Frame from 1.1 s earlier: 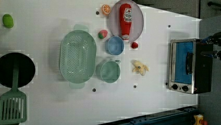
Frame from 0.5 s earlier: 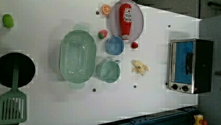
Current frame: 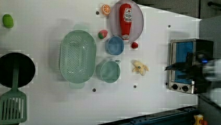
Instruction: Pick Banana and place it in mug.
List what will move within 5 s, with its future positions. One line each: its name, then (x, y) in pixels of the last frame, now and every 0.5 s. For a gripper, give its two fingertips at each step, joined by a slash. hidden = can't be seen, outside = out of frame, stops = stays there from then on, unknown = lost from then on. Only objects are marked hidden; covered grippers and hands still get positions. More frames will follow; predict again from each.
yellow peeled toy banana: (140, 68) (140, 68) (140, 68) (140, 68) (142, 68) (159, 72) (164, 70) (146, 76) (123, 77) (116, 73) (111, 71)
black robot gripper: (165, 69)/(177, 77) (152, 68)/(162, 72) (140, 67)/(148, 69) (137, 67)/(142, 68) (140, 68)/(143, 69) (156, 70)/(159, 71) (162, 69)/(164, 70) (144, 75)/(146, 76) (120, 75)/(122, 77) (114, 71)/(116, 73) (112, 67)/(119, 72)

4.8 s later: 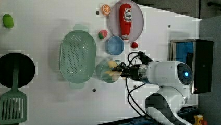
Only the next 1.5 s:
yellow peeled toy banana: (114, 70) (107, 73) stops
black robot gripper: (112, 69)/(114, 70) (114, 64)/(127, 74) (136, 63)/(150, 73) outside

